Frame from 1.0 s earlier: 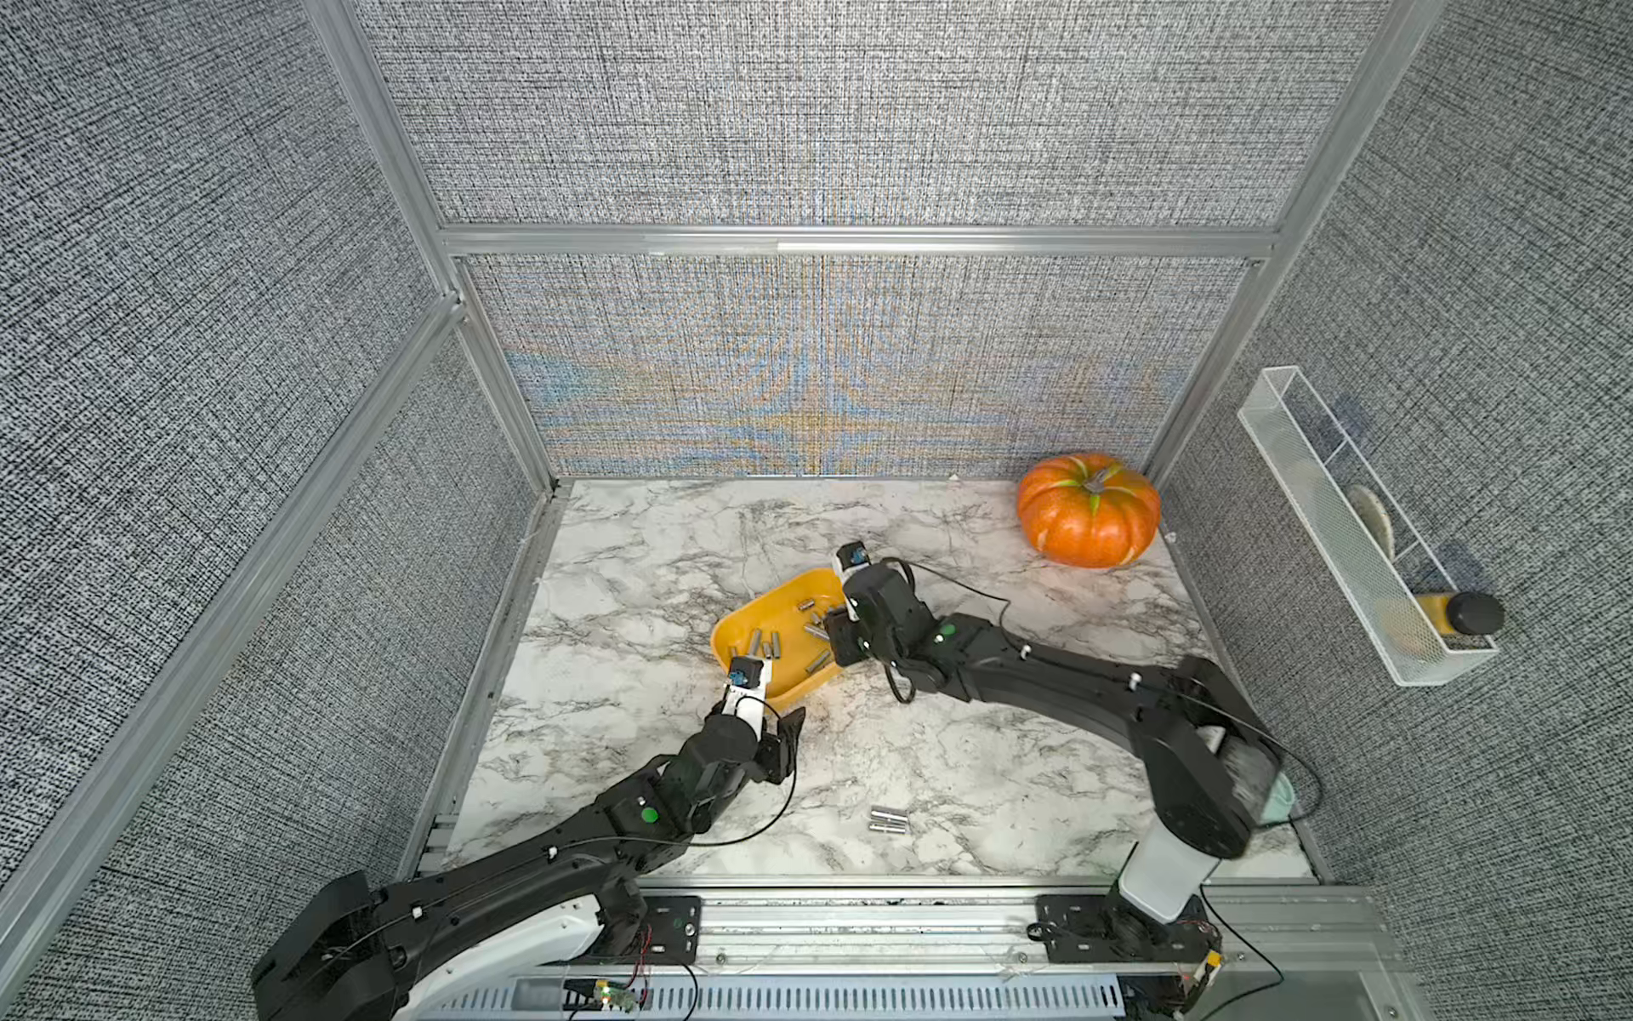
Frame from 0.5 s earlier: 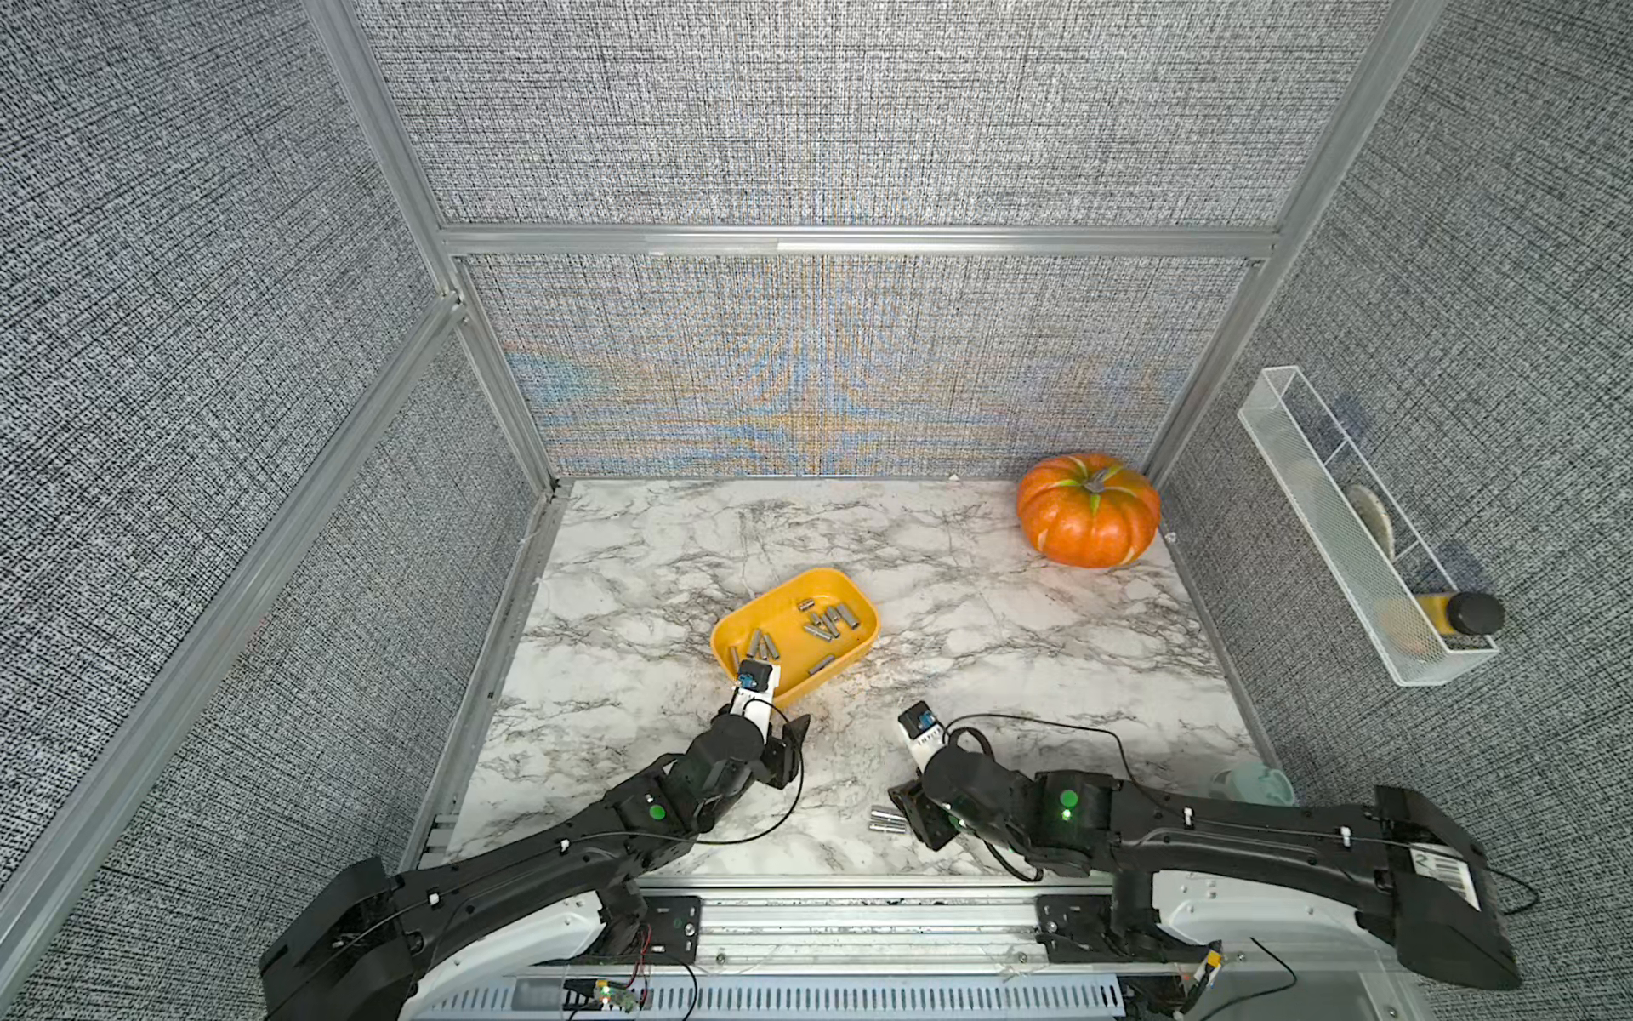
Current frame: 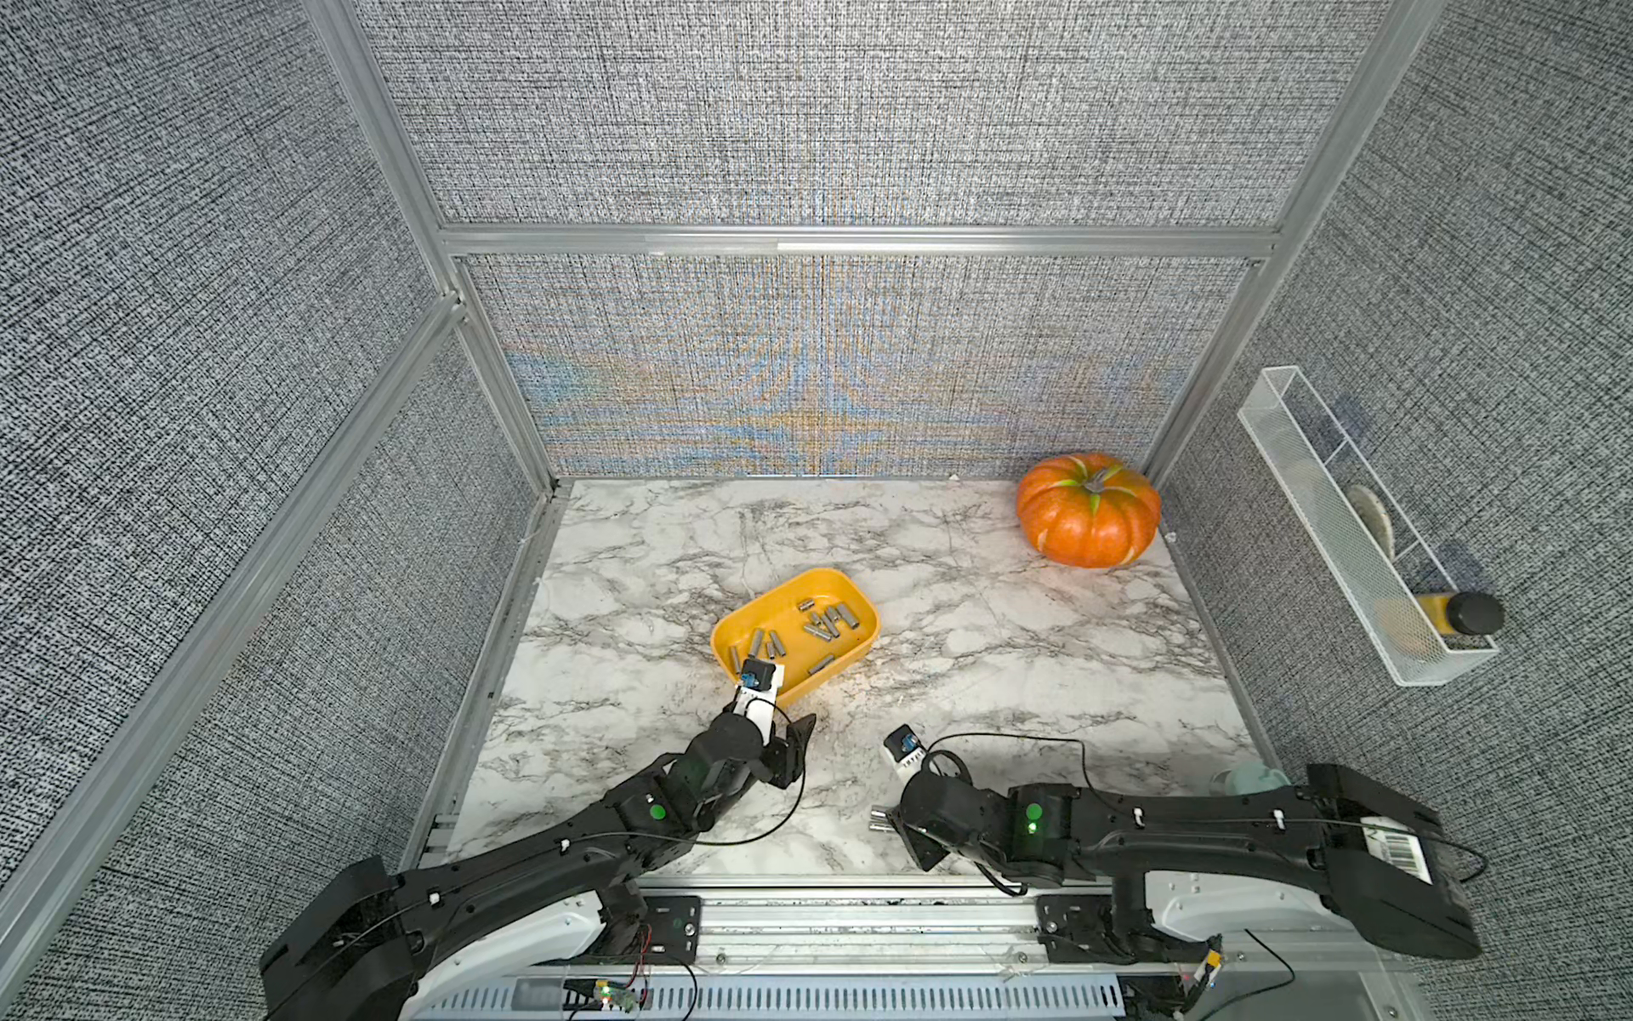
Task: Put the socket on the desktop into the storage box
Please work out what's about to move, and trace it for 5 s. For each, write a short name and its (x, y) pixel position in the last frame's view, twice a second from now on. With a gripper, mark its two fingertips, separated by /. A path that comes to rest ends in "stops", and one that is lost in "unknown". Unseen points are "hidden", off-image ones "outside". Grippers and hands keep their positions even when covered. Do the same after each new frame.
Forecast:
small metal socket: (888, 814) (888, 814) hidden hidden hidden hidden (832, 623) stops
robot's left gripper: (776, 704)/(814, 719) (776, 705)/(815, 719) (776, 705)/(815, 719) (775, 702)/(814, 717) (768, 700)/(807, 713) (775, 704)/(818, 726) (833, 734)/(870, 770) (878, 778)/(902, 813) (882, 804)/(900, 838) stops
robot's right gripper: (888, 816)/(911, 797) (882, 814)/(901, 799) (888, 807)/(904, 796) (902, 781)/(909, 778) (854, 629)/(863, 627) (808, 605)/(824, 602) (876, 613)/(899, 608) (986, 664)/(1013, 663) stops

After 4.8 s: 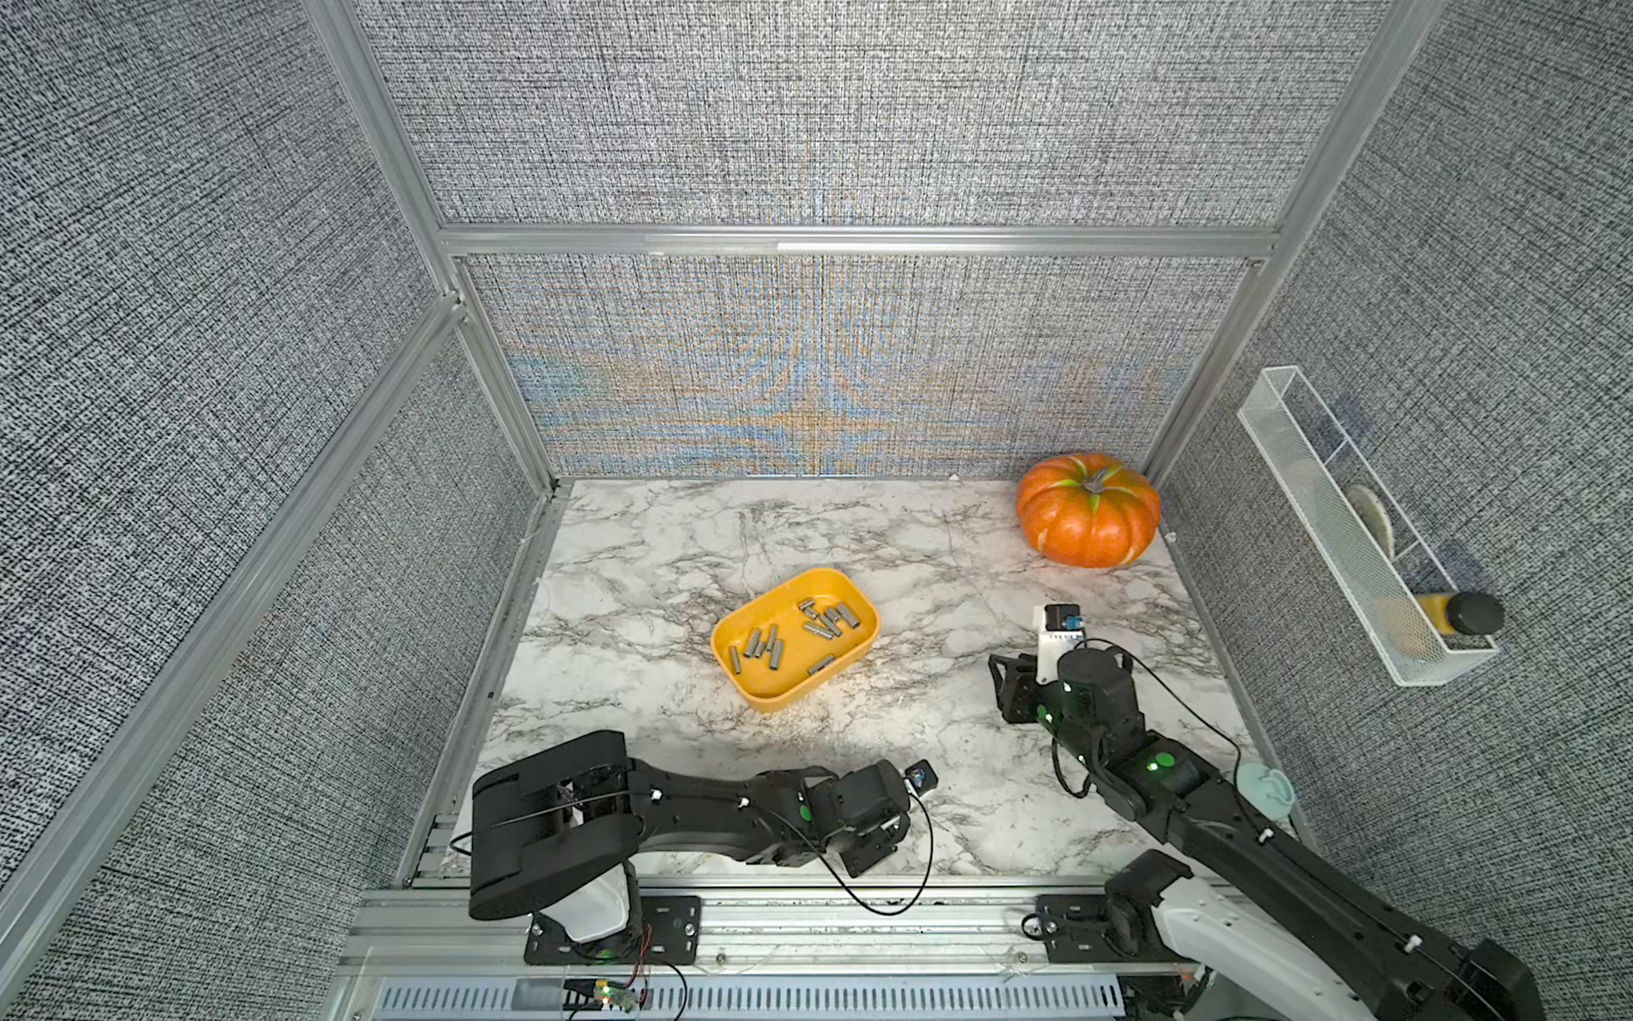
robot's left gripper: (880, 811)/(892, 836) (900, 814)/(909, 831) (878, 807)/(892, 833) (891, 813)/(899, 828) (888, 811)/(893, 819) (841, 625)/(850, 627) (797, 607)/(812, 606) (732, 579)/(799, 578) (568, 646)/(642, 616) (547, 659)/(612, 627) (570, 636)/(638, 617)
robot's right gripper: (990, 658)/(1018, 658) (990, 658)/(1018, 657) (991, 657)/(1019, 657) (992, 657)/(1019, 656) (993, 656)/(1020, 655) (986, 658)/(1012, 657) (985, 662)/(1011, 661) (1004, 645)/(1046, 648) (1054, 602)/(1122, 617) (1056, 629)/(1129, 636) (1050, 630)/(1118, 635)

